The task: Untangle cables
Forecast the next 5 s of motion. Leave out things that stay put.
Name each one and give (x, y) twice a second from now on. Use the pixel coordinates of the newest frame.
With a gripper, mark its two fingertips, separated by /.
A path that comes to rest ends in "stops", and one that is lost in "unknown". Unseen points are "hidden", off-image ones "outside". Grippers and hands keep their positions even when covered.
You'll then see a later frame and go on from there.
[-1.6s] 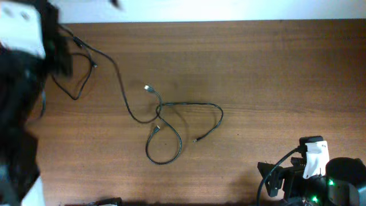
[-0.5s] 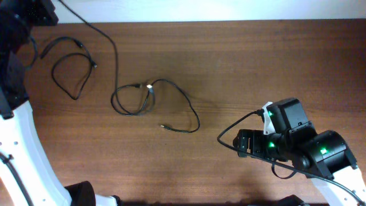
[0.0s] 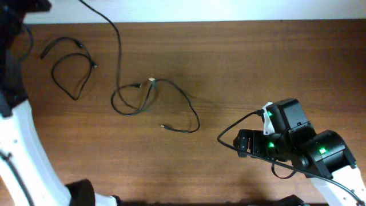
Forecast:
black USB cable: (117, 54) (131, 55) (145, 55) (145, 55) (145, 55) (145, 57) (148, 81) (153, 71) (157, 69) (161, 75) (162, 78)
black USB cable: (157, 105) (157, 105) (157, 105) (157, 105) (157, 105) (174, 96) (189, 131) (184, 79) (186, 70) (199, 93) (208, 103)
robot's left gripper: outside outside (106, 31)/(132, 25) (155, 78)/(177, 78) (159, 82)/(165, 84) (163, 79)/(163, 79) (169, 120)/(169, 120) (185, 68)/(185, 68) (162, 36)/(162, 36) (189, 71)/(189, 71) (207, 87)/(207, 87)
robot's right gripper: (235, 143)/(264, 145) (235, 137)/(264, 139) (237, 135)/(267, 137) (243, 145)/(274, 147) (247, 146)/(278, 149) (248, 150)/(279, 153) (255, 159)/(286, 161) (257, 165)/(288, 168) stops

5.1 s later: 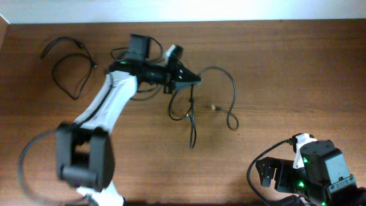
black USB cable: (162, 78) (162, 79) (162, 79) (162, 79) (162, 79) (162, 79) (162, 79) (160, 75) (149, 67) (152, 67) (140, 56)
black USB cable: (209, 105) (117, 122) (73, 129) (61, 130) (52, 132) (52, 139) (51, 144) stops
robot's left gripper: (202, 80)/(202, 80) (87, 92)/(87, 92) (31, 128)/(31, 128) (29, 138)/(29, 138) (30, 160)/(11, 143) (93, 100)/(103, 75) (180, 129)/(200, 110) (158, 113)/(178, 98) (112, 56)/(112, 56) (130, 70)/(149, 75) (175, 89)/(187, 103)
robot's right gripper: (257, 164)/(288, 168) (257, 163)/(288, 167) (257, 163)/(288, 167) (256, 161)/(287, 165) (255, 155)/(285, 159) (253, 151)/(282, 154) (255, 152)/(285, 156) (255, 153)/(286, 157) (257, 152)/(287, 155) (250, 144)/(281, 149) (251, 143)/(282, 149)

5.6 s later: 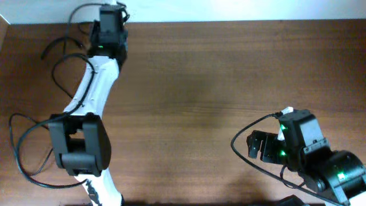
black USB cable: (103, 24) (118, 40) (140, 54) (146, 63) (146, 66) stops
robot's left gripper: (105, 26)/(105, 26) (155, 54)/(155, 54) (117, 32)/(117, 32) (109, 53)/(136, 56) (85, 85)/(124, 89) (84, 167)/(122, 171) stops
robot's right gripper: (249, 140)/(280, 145) (245, 140)/(277, 145) (247, 144)/(278, 149) (241, 129)/(272, 134) (253, 143)/(284, 147) (257, 153)/(289, 157) (257, 153)/(289, 157) (257, 153)/(289, 157) (258, 153)/(289, 157) (284, 167)/(313, 173) (297, 159)/(326, 164)

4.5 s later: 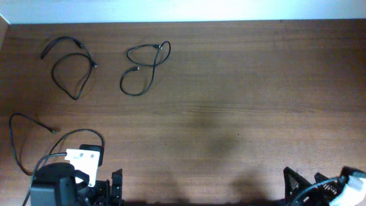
robot's right gripper: (286, 168)/(315, 174) (297, 159)/(326, 164) (324, 156)/(357, 174) (322, 165)/(356, 183) (330, 186)/(361, 202) (331, 187)/(363, 204) (345, 179)/outside (355, 155)/outside (343, 127)/(364, 135) (301, 116)/(323, 128) (286, 118)/(308, 130)

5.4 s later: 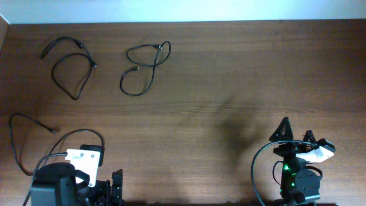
robot's left gripper: (84, 168)/(122, 172) (84, 168)/(122, 172) (73, 196)/(115, 198) outside (58, 184)/(105, 185) (98, 122)/(132, 126) (106, 121)/(138, 125) stops

